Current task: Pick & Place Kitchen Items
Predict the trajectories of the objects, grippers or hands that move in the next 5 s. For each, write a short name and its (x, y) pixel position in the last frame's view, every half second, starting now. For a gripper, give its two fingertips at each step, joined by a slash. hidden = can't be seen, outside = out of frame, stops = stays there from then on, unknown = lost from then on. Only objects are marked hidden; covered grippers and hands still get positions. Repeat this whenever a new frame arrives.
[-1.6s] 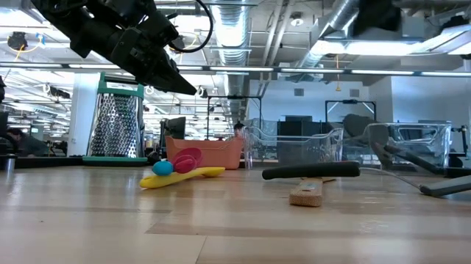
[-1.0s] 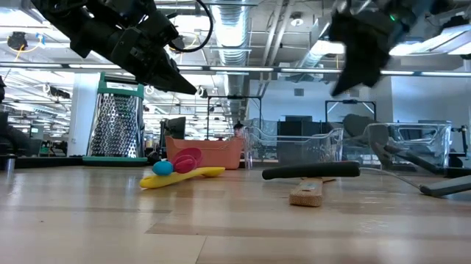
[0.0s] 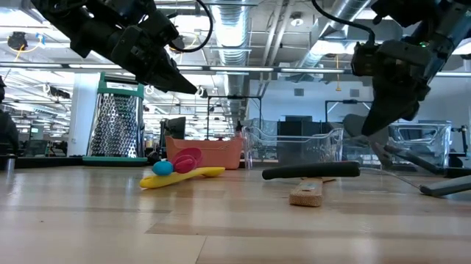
red slotted spoon: (185, 160) (185, 160) (185, 160) (185, 160) (185, 160) (185, 160) (175, 159) (161, 157) (152, 157) (162, 161) (162, 161)
blue silicone spoon: (163, 168) (163, 168) (163, 168) (163, 168) (163, 168) (163, 168) (155, 171) (146, 175) (139, 179) stops
robot's left gripper: (195, 91)/(195, 91) (203, 74)/(203, 74) (218, 55)/(218, 55) (213, 121)/(212, 121) (196, 117)/(196, 117) (169, 142)/(173, 143) (171, 145)/(176, 143) (169, 157)/(173, 152) (181, 159)/(185, 156) (186, 155)/(188, 151) (187, 155)/(192, 146)
robot's right gripper: (363, 133)/(363, 134) (333, 111)/(333, 111) (314, 94)/(314, 94) (316, 98)/(316, 98) (321, 104)/(321, 104) stops

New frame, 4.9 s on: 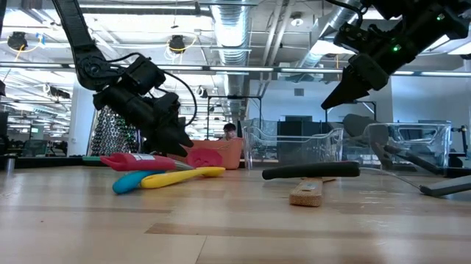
red slotted spoon: (162, 161) (162, 161) (162, 161) (150, 161) (139, 150) (162, 113) (194, 73) (224, 81) (254, 90) (268, 103) (269, 117)
blue silicone spoon: (139, 180) (139, 180) (139, 180) (127, 180) (107, 178) stops
robot's left gripper: (187, 154)/(191, 147) (189, 155)/(194, 148) (191, 157)/(196, 150) (203, 166)/(208, 160) (211, 146)/(211, 146) (212, 64)/(212, 64) (211, 28)/(211, 28) (254, 12)/(254, 12) (275, 32)/(275, 32) (283, 76)/(283, 76) (284, 82)/(284, 82)
robot's right gripper: (323, 107)/(323, 107) (323, 107)/(323, 107) (323, 107)/(323, 107) (323, 107)/(323, 107) (325, 108)/(325, 108) (324, 108)/(324, 108) (345, 96)/(345, 96) (356, 92)/(356, 92) stops

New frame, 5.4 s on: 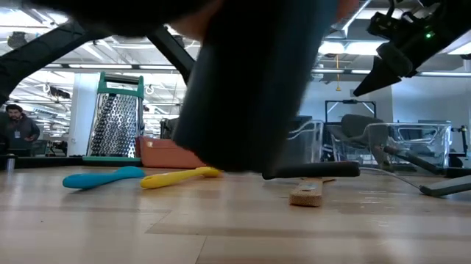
red slotted spoon: hidden (263, 128) (264, 127) (267, 145) (269, 149) stops
robot's left gripper: (287, 102)/(287, 102) (300, 94)/(300, 94) (304, 94)/(304, 94) (308, 91)/(311, 92) (307, 53)/(309, 52) (249, 28)/(249, 27) (176, 19)/(176, 18) (163, 43)/(163, 43) (165, 44)/(165, 44) (166, 44)/(166, 43) (171, 33)/(170, 32)
robot's right gripper: (355, 93)/(355, 93) (356, 100)/(356, 100) (356, 100)/(356, 100) (356, 100)/(356, 100) (357, 101)/(357, 101) (356, 101)/(356, 101) (343, 90)/(343, 90) (360, 125)/(360, 125) (370, 129)/(370, 129) (363, 141)/(363, 141) (353, 142)/(353, 142)

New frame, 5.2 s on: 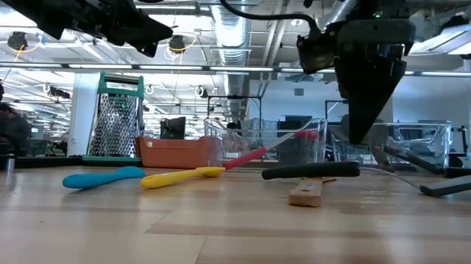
black-handled gray spatula: (372, 177) (372, 177) (372, 177) (367, 171) (362, 127) (366, 100) (376, 97) (386, 94) (385, 115) (384, 137) (383, 139)
robot's right gripper: (355, 142)/(355, 142) (350, 141)/(351, 142) (363, 190)/(361, 183) (355, 178)/(354, 176) (353, 153)/(352, 153) (312, 40)/(315, 41) (334, 28)/(339, 27) (361, 75)/(365, 73) (368, 100)/(373, 98) (358, 113)/(369, 108) (329, 81)/(341, 75)

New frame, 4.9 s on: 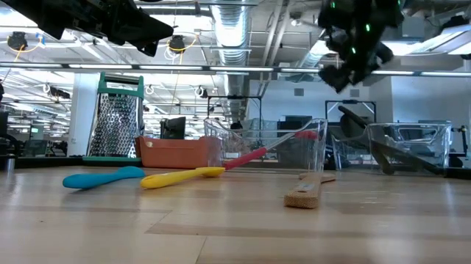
robot's left gripper: (171, 31)/(171, 31) (171, 31)/(171, 31) (171, 31)/(171, 31) (171, 30)/(171, 30) (158, 44)/(158, 43) (162, 50)/(162, 50) (202, 25)/(202, 25) (235, 102)/(235, 101) (270, 134)/(270, 134) (305, 151)/(305, 151) (320, 133)/(320, 133)
robot's right gripper: (337, 91)/(351, 83) (319, 61)/(323, 61) (336, 38)/(336, 39) (321, 51)/(321, 51) (316, 74)/(316, 74) (309, 81)/(309, 81) (318, 77)/(318, 77) (333, 51)/(333, 51) (338, 51)/(338, 51) stops

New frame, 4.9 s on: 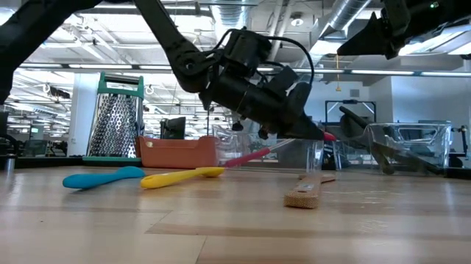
robot's left gripper: (321, 136)/(321, 136) (315, 126)/(315, 126) (327, 87)/(327, 87) (219, 92)/(219, 92) (222, 107)/(224, 106) (203, 127)/(215, 123) (195, 151)/(210, 145) (204, 178)/(220, 171) (240, 106)/(252, 93) (259, 111)/(272, 97) (197, 142)/(211, 137)
robot's right gripper: (338, 52)/(338, 52) (338, 52)/(338, 52) (339, 54)/(339, 54) (339, 56)/(339, 56) (342, 62)/(342, 62) (343, 64)/(343, 64) stops

